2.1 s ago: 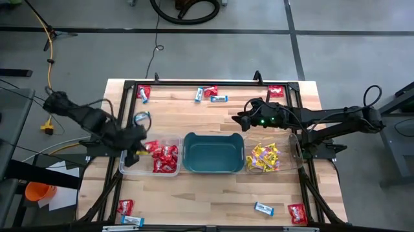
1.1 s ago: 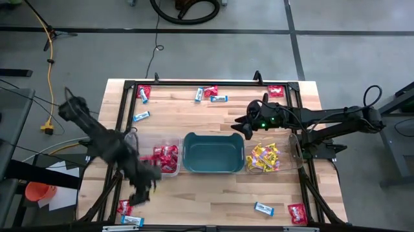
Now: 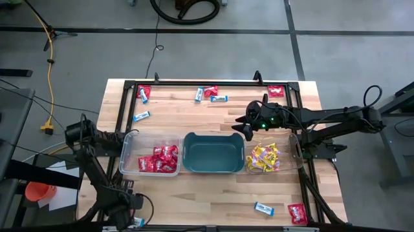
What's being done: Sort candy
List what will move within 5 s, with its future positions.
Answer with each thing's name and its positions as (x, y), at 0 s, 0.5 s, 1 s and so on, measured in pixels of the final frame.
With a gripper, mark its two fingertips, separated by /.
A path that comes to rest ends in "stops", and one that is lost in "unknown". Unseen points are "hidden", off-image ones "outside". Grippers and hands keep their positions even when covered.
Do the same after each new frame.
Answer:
red candy packet: (276, 91) (276, 91) (276, 91) (276, 91) (276, 91) (276, 91) (276, 91) (274, 90) (224, 103) (182, 125) (169, 147)
robot's left gripper: (126, 199)/(124, 208) (128, 202)/(128, 203) (155, 148)/(155, 148) (154, 143)/(157, 150) (177, 97)/(182, 104) (177, 88)/(184, 92) (175, 82)/(182, 85) (169, 75)/(176, 79) (160, 58)/(167, 62) (162, 59)/(168, 61) (169, 67)/(173, 72)
robot's right gripper: (232, 127)/(235, 121) (232, 126)/(235, 120) (232, 126)/(235, 120) (230, 124)/(234, 119) (251, 85)/(260, 83) (268, 87)/(278, 86) (267, 91)/(275, 90) (269, 92)/(270, 91) (230, 86)/(230, 86) (186, 132)/(186, 132) (166, 149)/(167, 147)

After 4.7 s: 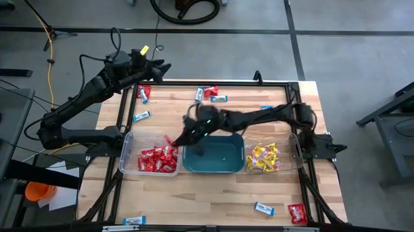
red candy packet: (169, 140) (168, 151) stops
robot's left gripper: (164, 61)/(170, 64) (168, 69)/(172, 74) (164, 70)/(169, 75) (146, 77)/(155, 80) (144, 87)/(153, 88) (143, 94)/(151, 93) (141, 98)/(148, 95) (141, 98)/(147, 95) (144, 99)/(145, 98) (146, 89)/(146, 89) (152, 99)/(153, 99)
robot's right gripper: (174, 144)/(174, 144) (165, 152)/(167, 145) (196, 139)/(196, 129) (228, 126)/(232, 119) (235, 130)/(240, 124) (235, 131)/(239, 125) (235, 131)/(239, 125) (236, 131)/(240, 124) (238, 133)/(242, 126) (238, 133)/(242, 126) (235, 131)/(240, 124)

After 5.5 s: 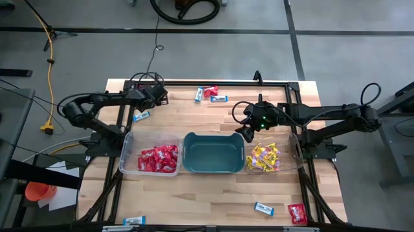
blue and white candy bar: hidden hidden (178, 93) (195, 137) (199, 162) (199, 166) stops
robot's left gripper: (149, 101)/(155, 100) (151, 101)/(158, 100) (178, 98)/(179, 98) (193, 144)/(193, 145) (198, 141)/(197, 148) (167, 108)/(170, 115) (141, 96)/(148, 96) (140, 94)/(147, 92) (145, 95)/(150, 94) (155, 103)/(155, 103) (149, 99)/(149, 99)
robot's right gripper: (235, 131)/(240, 124) (236, 131)/(240, 124) (234, 130)/(238, 123) (228, 120)/(232, 114) (227, 118)/(232, 113) (228, 115)/(233, 110) (228, 113)/(233, 108) (229, 111)/(234, 105) (230, 114)/(235, 108) (232, 119)/(236, 113) (232, 119)/(236, 112)

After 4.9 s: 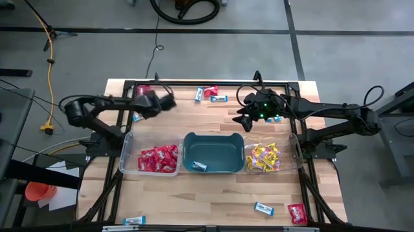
red candy packet: (145, 164) (145, 164) (145, 164) (145, 164) (143, 163) (138, 174) (136, 182) stops
red candy packet: (149, 155) (149, 155) (149, 155) (149, 155) (146, 157) (142, 165) (140, 169) stops
red candy packet: (166, 152) (166, 152) (166, 152) (166, 152) (162, 157) (157, 167) (155, 173) stops
clear tub of red candy: (151, 155) (151, 155) (151, 155) (151, 155) (147, 157) (143, 167) (141, 173) stops
robot's left gripper: (158, 104)/(158, 104) (146, 93)/(146, 93) (149, 102)/(149, 102) (153, 103)/(153, 103) (144, 102)/(144, 102) (138, 101)/(138, 101) (163, 91)/(163, 91) (147, 80)/(147, 80) (145, 92)/(145, 92) (148, 89)/(148, 89) (147, 88)/(148, 88)
robot's right gripper: (233, 119)/(237, 113) (231, 118)/(236, 112) (232, 120)/(236, 115) (232, 121)/(236, 116) (232, 119)/(236, 114) (232, 112)/(237, 108) (229, 106)/(233, 104) (227, 107)/(231, 103) (233, 115)/(236, 108) (234, 111)/(238, 105) (235, 111)/(238, 105)

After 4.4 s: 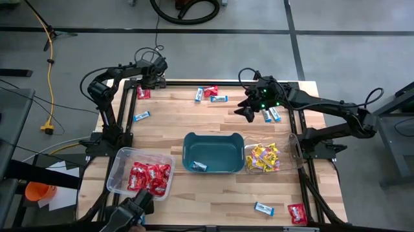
red candy packet: (144, 92) (144, 92) (144, 92) (146, 94) (151, 97) (156, 100) (165, 113) (165, 127) (162, 131) stops
robot's left gripper: (146, 88)/(146, 88) (147, 88)/(147, 88) (149, 89)/(149, 89) (144, 91)/(144, 91) (146, 91)/(146, 91) (155, 99)/(155, 99) (170, 115)/(170, 115) (173, 117)/(173, 117) (183, 118)/(183, 118) (164, 123)/(165, 127) (163, 124)/(164, 135)
robot's right gripper: (234, 112)/(238, 106) (235, 111)/(238, 105) (235, 112)/(238, 107) (235, 112)/(239, 106) (236, 113)/(239, 107) (238, 114)/(242, 108) (240, 111)/(242, 106) (238, 109)/(241, 104) (237, 107)/(241, 105) (237, 104)/(242, 101) (241, 110)/(246, 106)

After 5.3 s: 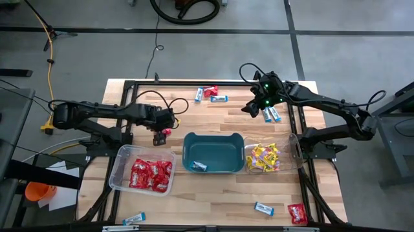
red candy packet: (138, 180) (138, 180) (138, 180) (138, 180) (138, 180) (138, 180) (138, 179) (140, 174) (142, 168) stops
red candy packet: (140, 166) (140, 166) (140, 166) (140, 166) (140, 166) (140, 166) (141, 165) (142, 161) (144, 156) stops
red candy packet: (157, 169) (157, 169) (157, 169) (157, 169) (157, 169) (157, 169) (157, 168) (159, 163) (160, 157) stops
red candy packet: (162, 131) (162, 131) (166, 130) (175, 117) (169, 133) (164, 150) (160, 163) (162, 159) (164, 154) stops
clear tub of red candy: (143, 170) (143, 170) (143, 170) (143, 170) (143, 170) (143, 170) (143, 169) (145, 164) (147, 159) stops
robot's left gripper: (163, 124)/(164, 135) (164, 124)/(165, 135) (169, 126)/(169, 127) (175, 113)/(175, 113) (156, 150)/(156, 150) (153, 160)/(153, 161) (155, 155)/(155, 160) (151, 150)/(151, 150) (159, 141)/(159, 141) (156, 140)/(156, 140) (196, 110)/(196, 110)
robot's right gripper: (241, 110)/(246, 105) (242, 110)/(246, 105) (242, 110)/(246, 105) (240, 108)/(244, 103) (239, 106)/(243, 101) (239, 106)/(243, 101) (239, 106)/(243, 101) (239, 107)/(243, 102) (239, 107)/(243, 102) (240, 106)/(244, 101) (237, 103)/(241, 99)

